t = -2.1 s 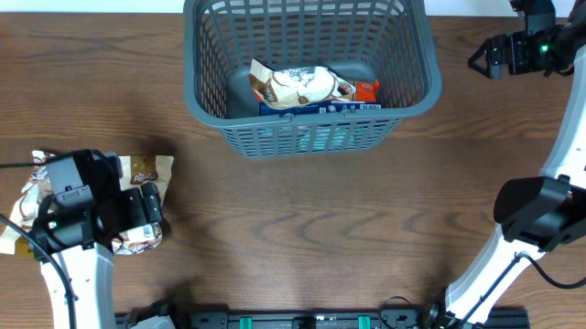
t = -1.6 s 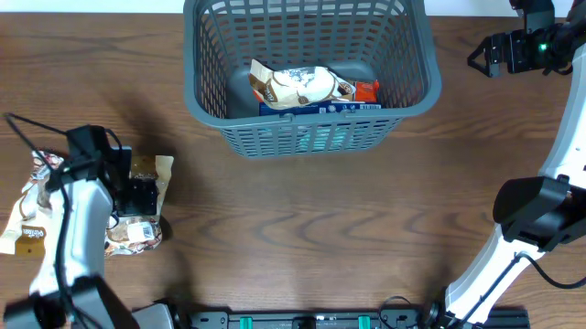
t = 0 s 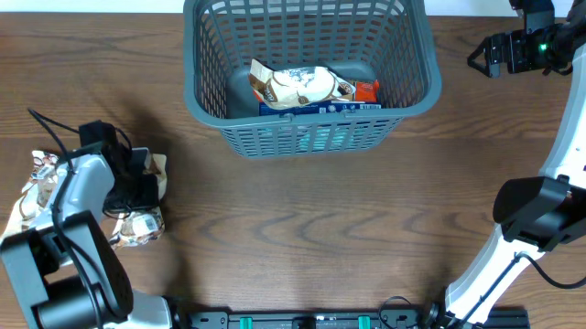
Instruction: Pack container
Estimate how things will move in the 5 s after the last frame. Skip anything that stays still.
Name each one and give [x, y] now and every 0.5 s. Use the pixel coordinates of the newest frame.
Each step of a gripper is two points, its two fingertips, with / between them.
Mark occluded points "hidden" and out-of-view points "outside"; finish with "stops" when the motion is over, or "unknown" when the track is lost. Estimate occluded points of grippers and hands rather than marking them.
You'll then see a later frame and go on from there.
beige and brown snack pouch with white label: [138, 200] [103, 121] [157, 18] [240, 51] [308, 78] [316, 84] [325, 90] stops
robot's left gripper: [146, 202]/[148, 202] [101, 110]/[103, 110] outside [298, 21]/[300, 23] [291, 68]/[301, 97] [255, 29]/[273, 67] [43, 51]/[112, 84] outside/[30, 147] outside/[28, 162] [4, 198]/[56, 188] outside/[35, 175]

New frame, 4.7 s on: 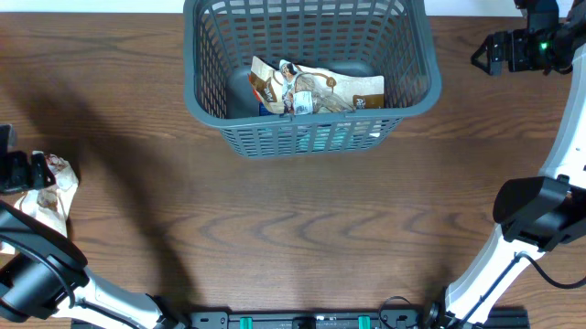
crumpled beige and brown snack pouch: [42, 206] [42, 206] [42, 206] [42, 206] [42, 204] [42, 202] [48, 177] [63, 117] [124, 53] [260, 27] [305, 66]
robot's left gripper: outside/[44, 183] outside/[39, 178] [18, 197]/[65, 202] [33, 205]/[76, 207] [40, 205]/[60, 206] [46, 207]/[49, 207] [63, 193]/[67, 193] [54, 146]/[58, 146] [97, 2]/[102, 4] outside [299, 81]/[300, 85]

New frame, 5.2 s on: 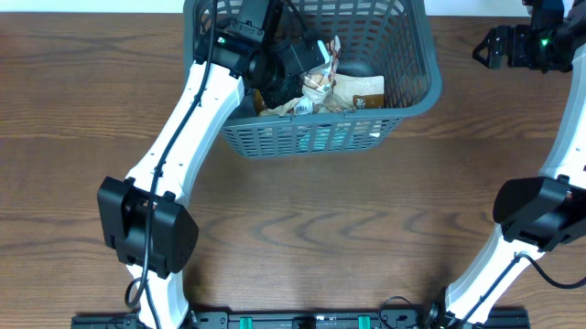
crumpled beige and brown snack pouch: [298, 80] [289, 89] stops
robot's left gripper: [294, 78]/[298, 86] [263, 54]/[286, 94] [129, 1]/[185, 27] [71, 27]/[135, 39] [80, 95]/[141, 100] [93, 126]/[149, 129] stops
robot's right gripper: [481, 54]/[528, 54] [483, 47]/[531, 46] [500, 4]/[551, 2] [493, 8]/[546, 1] [486, 54]/[538, 52] [480, 73]/[531, 74] [480, 73]/[531, 74] [482, 71]/[533, 72] [420, 44]/[471, 29] [424, 93]/[479, 75] [413, 158]/[465, 142]

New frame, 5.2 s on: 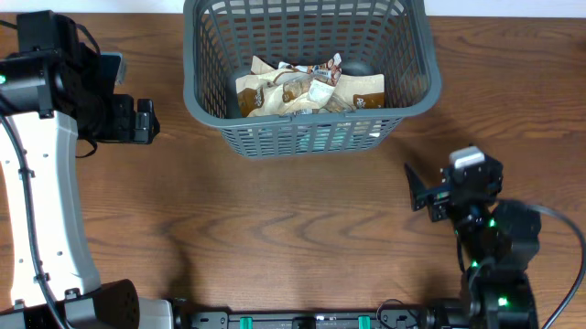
robot's left gripper: [93, 126]/[149, 129] [93, 126]/[149, 129] [93, 126]/[149, 129] [93, 126]/[149, 129] [93, 126]/[149, 129] [93, 126]/[149, 129] [93, 126]/[149, 129] [89, 47]/[147, 54] outside outside/[163, 1] [101, 61]/[168, 77]
robot's right gripper: [412, 164]/[465, 148] [409, 178]/[462, 165] [402, 183]/[455, 171] [408, 186]/[459, 180] [428, 179]/[478, 186] stops

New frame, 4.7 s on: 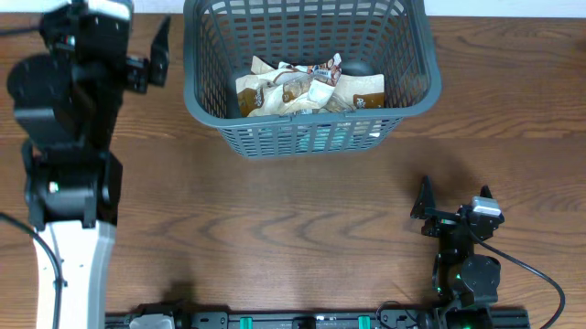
robot's left gripper: [85, 2]/[158, 22] [108, 100]/[172, 113] [137, 154]/[194, 165] [139, 170]/[194, 176] [151, 182]/[201, 188] stops

